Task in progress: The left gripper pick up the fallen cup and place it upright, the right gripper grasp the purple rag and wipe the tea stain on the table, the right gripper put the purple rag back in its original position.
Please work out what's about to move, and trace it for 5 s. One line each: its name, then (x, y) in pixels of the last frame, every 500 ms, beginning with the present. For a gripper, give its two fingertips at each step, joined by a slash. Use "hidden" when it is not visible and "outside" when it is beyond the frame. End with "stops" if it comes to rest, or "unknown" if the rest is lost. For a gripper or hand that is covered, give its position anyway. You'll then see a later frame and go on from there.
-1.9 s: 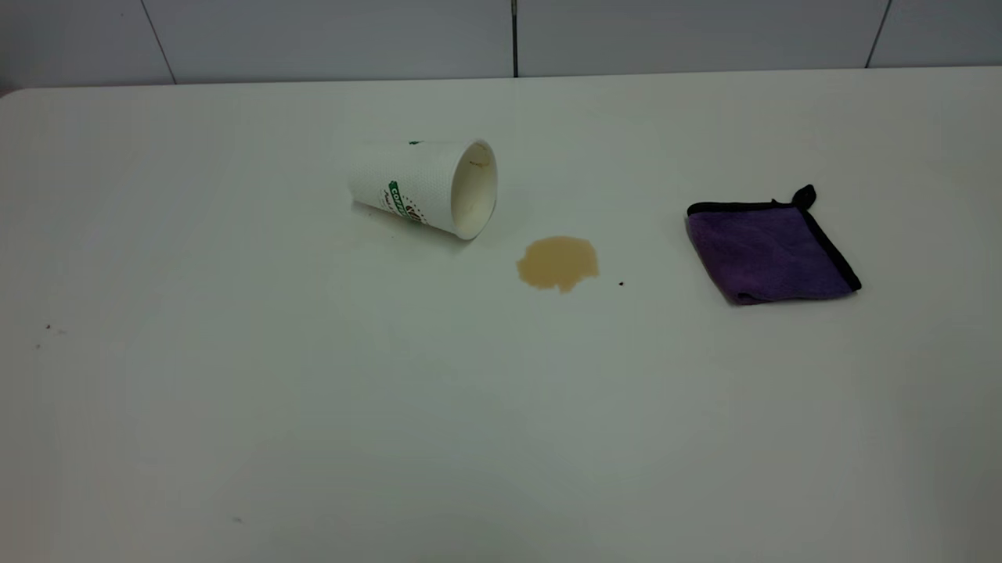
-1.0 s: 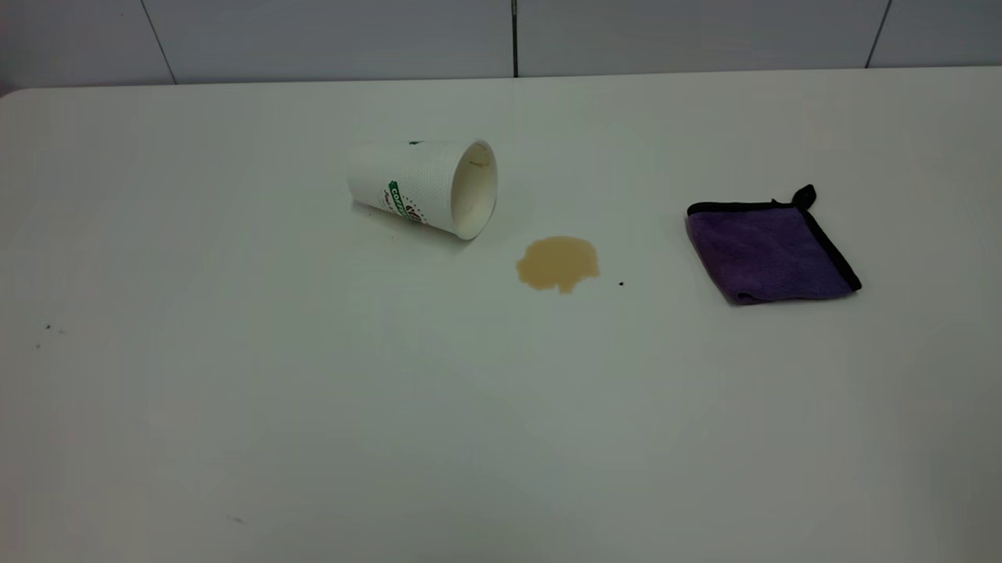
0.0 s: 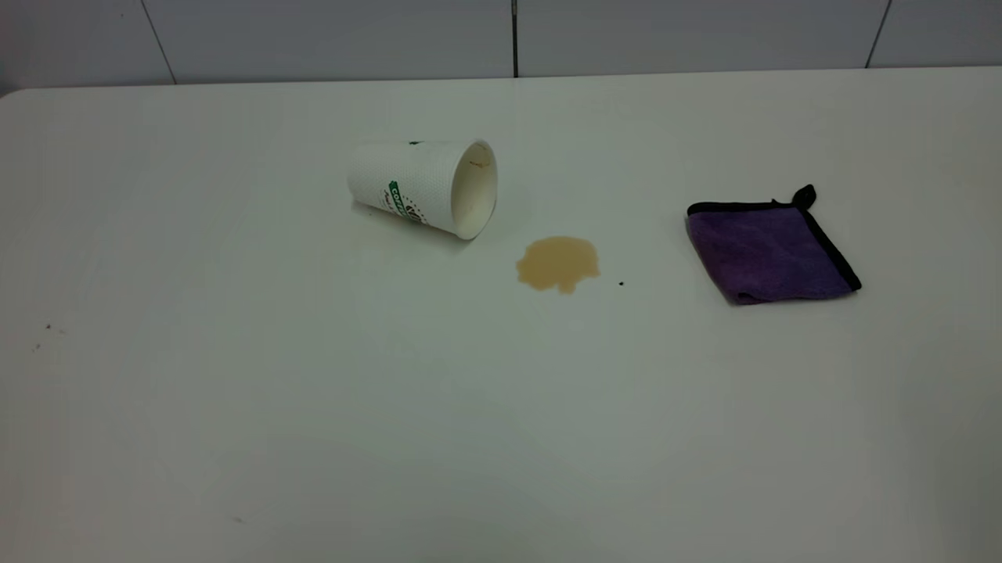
white paper cup: (426, 188) (426, 188) (426, 188) (426, 188) (426, 188) (425, 188) (420, 185) (401, 176) (387, 180) (373, 185) (363, 187)
robot's left gripper: outside outside (42, 50)/(118, 61) (358, 97)/(413, 121) (454, 116)/(501, 150) (426, 124)/(472, 159) (402, 142)/(439, 173) (375, 123)/(375, 123) (363, 102)/(363, 102) (314, 151)/(315, 151) (330, 167)/(335, 167)

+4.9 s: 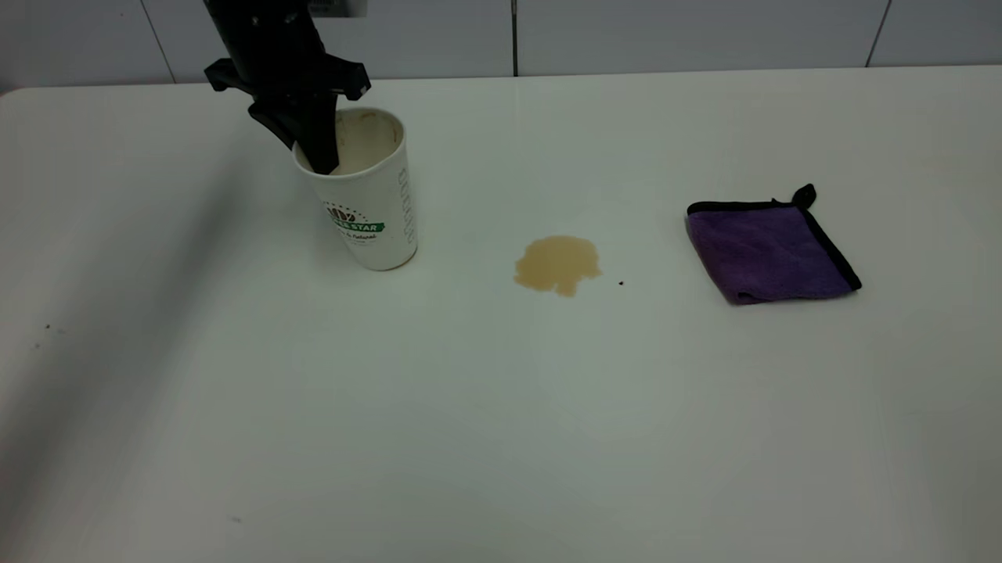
robot's left gripper: (329, 167)/(332, 167) (319, 157)/(349, 161) (337, 64)/(375, 70) outside outside outside outside outside outside outside outside

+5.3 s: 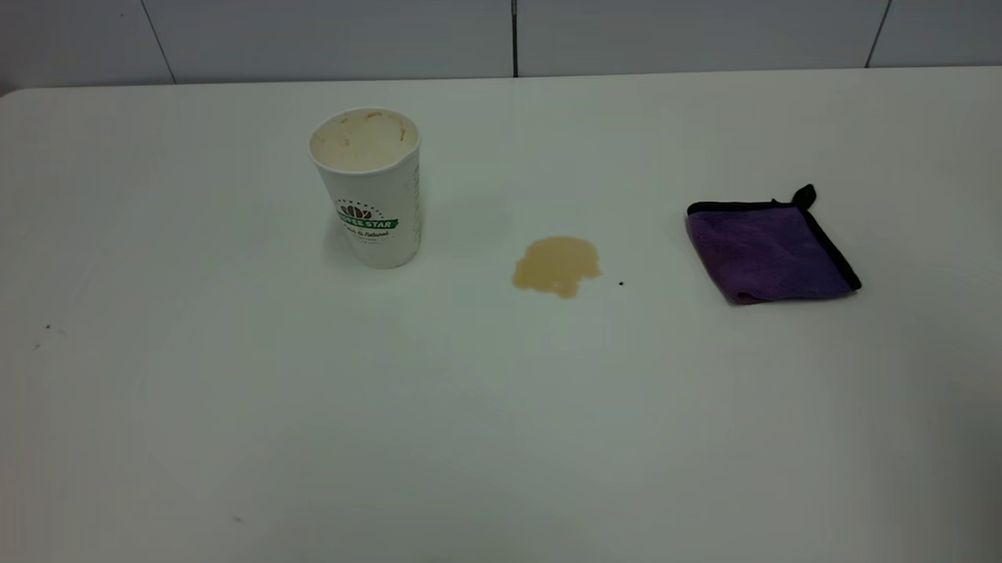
purple rag with black trim: (770, 250) (770, 250) (770, 250) (770, 250) (762, 251) (734, 255) (615, 266) (524, 298) (518, 342) (686, 257) (794, 238)
robot's right gripper: outside (984, 63)/outside (797, 162)/(860, 150) (747, 197)/(803, 188) (732, 225)/(785, 217) (713, 227)/(716, 227) (568, 222)/(571, 221) (488, 290)/(491, 289) (481, 326)/(483, 325) (671, 234)/(674, 233) (775, 221)/(780, 220)

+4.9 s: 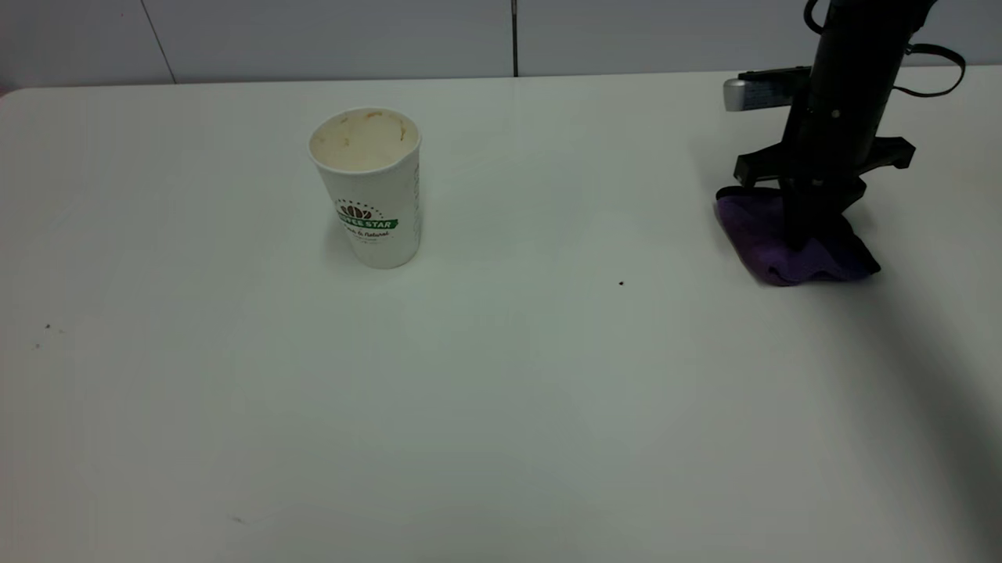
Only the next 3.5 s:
robot's right gripper: (775, 221)/(779, 220) (734, 226)/(779, 219) (705, 91)/(759, 82) (860, 35)/(935, 25) outside outside outside outside

